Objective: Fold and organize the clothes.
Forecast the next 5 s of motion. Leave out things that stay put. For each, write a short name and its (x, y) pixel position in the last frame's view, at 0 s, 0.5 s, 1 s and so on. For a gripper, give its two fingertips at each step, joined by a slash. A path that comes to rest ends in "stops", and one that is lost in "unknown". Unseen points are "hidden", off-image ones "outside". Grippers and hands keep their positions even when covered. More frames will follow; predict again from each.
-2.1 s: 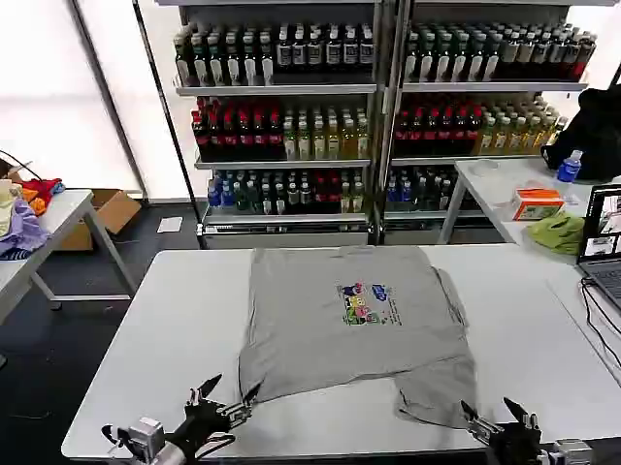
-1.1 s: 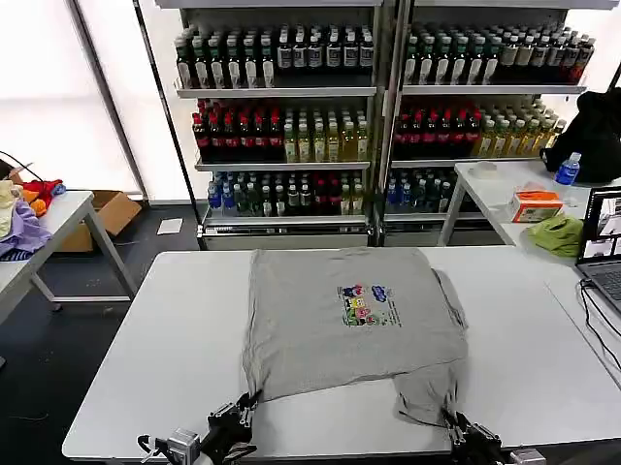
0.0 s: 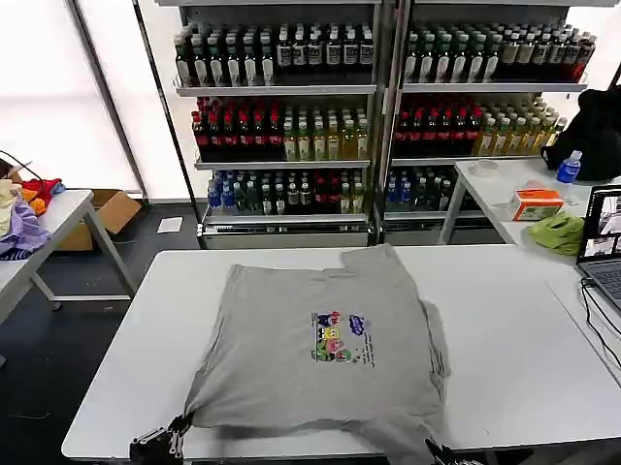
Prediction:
gray printed shirt: (325, 352) (324, 343) (324, 331) (324, 320) (324, 320) (324, 320) (324, 321) (324, 325) (319, 341) (313, 364) (311, 368)
robot's left gripper: (193, 410)/(194, 410) (200, 385)/(200, 385) (209, 337)/(239, 343) (201, 306)/(229, 310) (206, 345)/(236, 350) (225, 369)/(225, 369) (221, 367)/(221, 367) (210, 366)/(211, 366) (200, 385)/(201, 385) (162, 424)/(201, 423) (141, 386)/(181, 389)
robot's right gripper: (427, 436)/(427, 436) (430, 365)/(430, 365) (404, 319)/(436, 310) (396, 320)/(427, 311) (410, 357)/(443, 349) (420, 372)/(420, 372) (418, 378)/(418, 378) (424, 378)/(424, 378) (429, 401)/(429, 401) (412, 420)/(448, 408) (421, 355)/(454, 343)

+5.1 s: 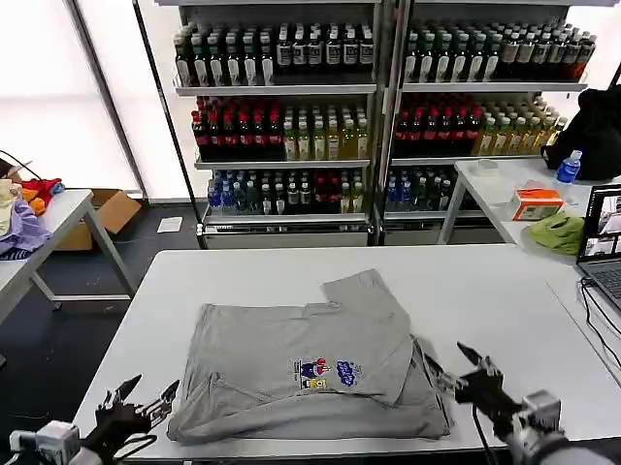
gray printed shirt: (311, 368) (311, 368) (311, 368) (311, 368) (310, 368) (309, 366) (308, 372) (310, 381) (314, 386) (317, 391) (317, 391)
robot's left gripper: (144, 372)/(183, 377) (178, 324)/(208, 332) (196, 304)/(221, 311) (215, 308)/(215, 308) (215, 313)/(216, 314) (206, 296)/(207, 296) (200, 300)/(200, 300) (186, 348)/(216, 363) (161, 362)/(196, 377) (160, 378)/(199, 377) (191, 392)/(199, 390)
robot's right gripper: (418, 339)/(450, 326) (390, 289)/(415, 279) (359, 281)/(382, 273) (362, 284)/(362, 284) (362, 288)/(362, 288) (373, 279)/(373, 279) (397, 300)/(397, 300) (391, 359)/(421, 348) (440, 340)/(474, 330) (450, 341)/(486, 331) (444, 336)/(482, 326)

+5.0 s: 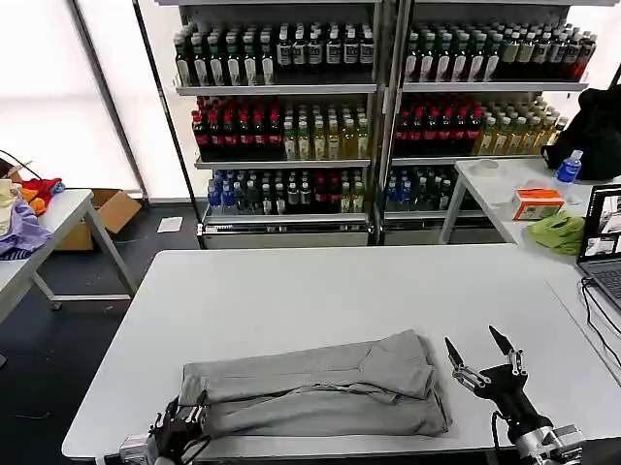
gray printed shirt: (317, 391) (322, 391) (246, 383) (198, 377) (221, 381) (230, 385) (231, 386) (231, 386) (230, 385) (228, 384) (211, 377)
robot's left gripper: (191, 392)/(199, 390) (208, 390)/(209, 390) (125, 354)/(125, 354) (85, 314)/(85, 314) (228, 337)/(229, 337) (263, 359)/(289, 359) (242, 330)/(272, 331) (191, 356)/(225, 358) (165, 368)/(198, 371) (185, 372)/(186, 372) (181, 366)/(182, 366)
robot's right gripper: (444, 336)/(482, 326) (450, 330)/(489, 319) (452, 327)/(491, 316) (454, 328)/(494, 317) (457, 336)/(497, 325) (450, 339)/(489, 328) (439, 338)/(479, 326) stops

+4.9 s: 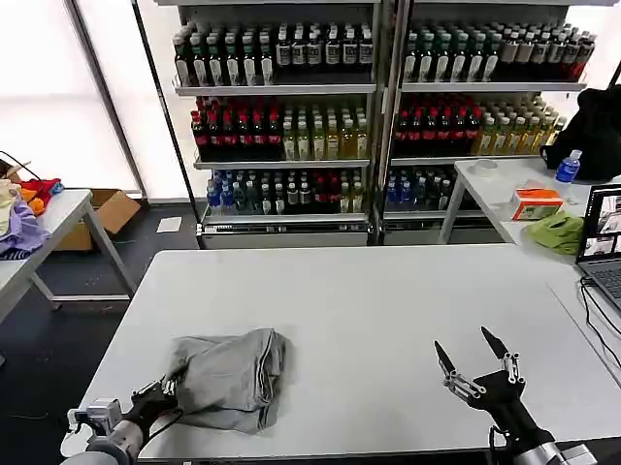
gray printed shirt: (225, 380) (156, 367) (181, 364) (206, 360) (253, 365) (269, 369) (259, 370) (291, 370) (348, 365) (362, 364) (362, 364)
robot's left gripper: (184, 367)/(184, 367) (113, 341)/(114, 341) (91, 313)/(92, 313) (240, 335)/(241, 335) (284, 336)/(311, 327) (255, 306)/(280, 296) (229, 296)/(254, 286) (209, 295)/(234, 284) stops
robot's right gripper: (435, 341)/(474, 328) (432, 341)/(471, 328) (425, 345)/(464, 332) (422, 347)/(461, 335) (382, 352)/(416, 344) (316, 362)/(316, 362) (285, 370)/(285, 370) (313, 364)/(313, 364) (379, 361)/(409, 355) (388, 326)/(421, 320) (363, 354)/(394, 349)

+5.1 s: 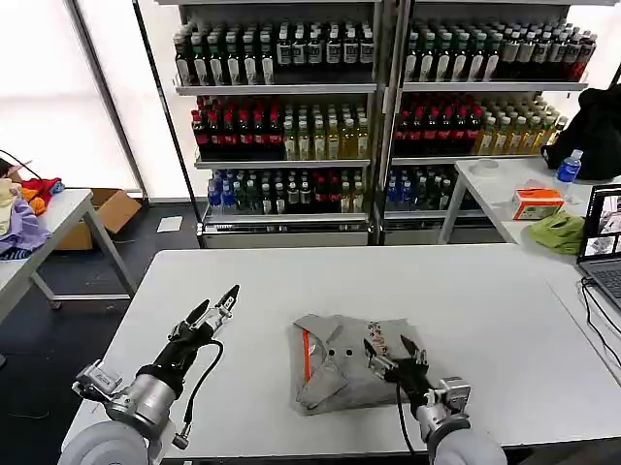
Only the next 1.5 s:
robot's left gripper: (211, 297)/(235, 284) (205, 303)/(232, 293) (196, 313)/(230, 311) (193, 317)/(229, 318)
robot's right gripper: (362, 342)/(394, 338) (412, 295)/(448, 290) (453, 311)/(489, 306) (457, 316)/(495, 312)

